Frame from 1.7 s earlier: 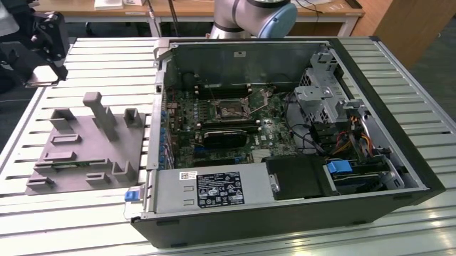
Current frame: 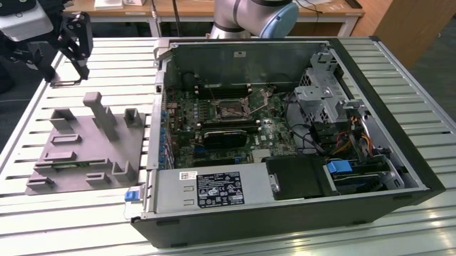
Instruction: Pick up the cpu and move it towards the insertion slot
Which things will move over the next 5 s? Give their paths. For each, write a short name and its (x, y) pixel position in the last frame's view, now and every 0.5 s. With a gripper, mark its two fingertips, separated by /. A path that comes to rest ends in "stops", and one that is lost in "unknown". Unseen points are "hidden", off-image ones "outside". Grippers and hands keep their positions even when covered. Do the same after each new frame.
square silver CPU: (66, 75) (73, 74) (80, 74) (87, 74) (96, 74) (106, 74) (114, 74) (123, 73) (134, 73) (145, 73) (156, 72)
gripper: (84, 76)/(55, 78) (91, 75)/(62, 77) (98, 75)/(70, 77) (106, 75)/(78, 77) (114, 75)/(86, 77) (123, 75)/(95, 76) (132, 74)/(104, 76) (142, 74)/(114, 76) (152, 74)/(125, 75) (162, 73)/(135, 75) (172, 73)/(146, 75)

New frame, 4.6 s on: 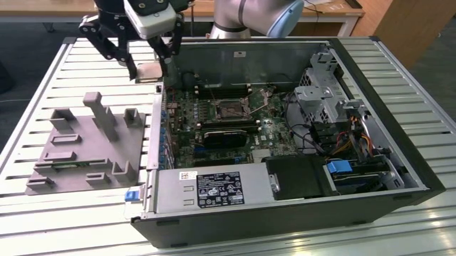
square silver CPU: (148, 73) (157, 72) (167, 72) (178, 71) (190, 71) (202, 71) (214, 70) (225, 70) (233, 70) (241, 69) (247, 69)
gripper: (164, 73)/(137, 75) (174, 73)/(148, 75) (185, 73)/(158, 74) (195, 72)/(169, 74) (205, 72)/(180, 74) (216, 72)/(191, 73) (227, 71)/(202, 73) (238, 71)/(213, 73) (247, 71)/(223, 73) (255, 71)/(231, 72) (260, 70)/(236, 72)

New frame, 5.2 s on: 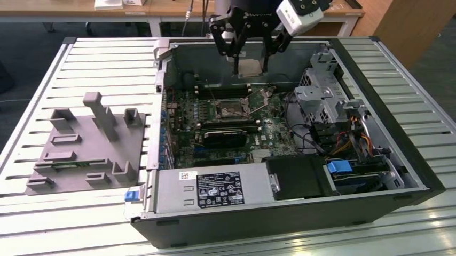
square silver CPU: (249, 68) (250, 66) (250, 64) (249, 61) (248, 58) (246, 55) (245, 53) stops
gripper: (262, 69)/(238, 71) (263, 67)/(240, 69) (262, 65)/(239, 66) (261, 62)/(239, 63) (260, 59)/(238, 61) (258, 57)/(237, 58) (257, 55)/(236, 56) stops

